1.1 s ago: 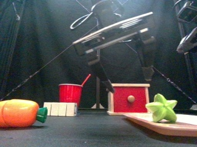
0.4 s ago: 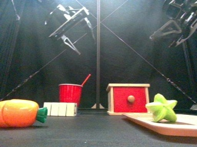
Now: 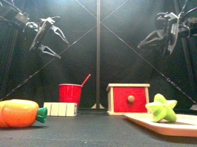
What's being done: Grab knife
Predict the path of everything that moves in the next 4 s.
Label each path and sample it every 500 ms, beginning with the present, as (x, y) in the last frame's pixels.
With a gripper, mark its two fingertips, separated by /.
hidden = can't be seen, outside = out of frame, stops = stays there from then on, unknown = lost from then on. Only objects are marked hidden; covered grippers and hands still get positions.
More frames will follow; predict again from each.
red plastic knife: (78, 91) (78, 91) (78, 91) (78, 91) (78, 91) (78, 91) (78, 91) (78, 90) (76, 87)
left gripper: (60, 58)/(69, 45) (52, 66)/(57, 59) (48, 68)/(54, 61) (46, 71)/(52, 63) (45, 72)/(52, 64) stops
right gripper: (138, 46)/(140, 48) (118, 48)/(119, 49) (105, 59)/(107, 60) (93, 65)/(97, 68) (85, 71)/(91, 78) (83, 76)/(90, 83) (83, 79)/(89, 85) (84, 79)/(86, 82) (83, 76)/(85, 78)

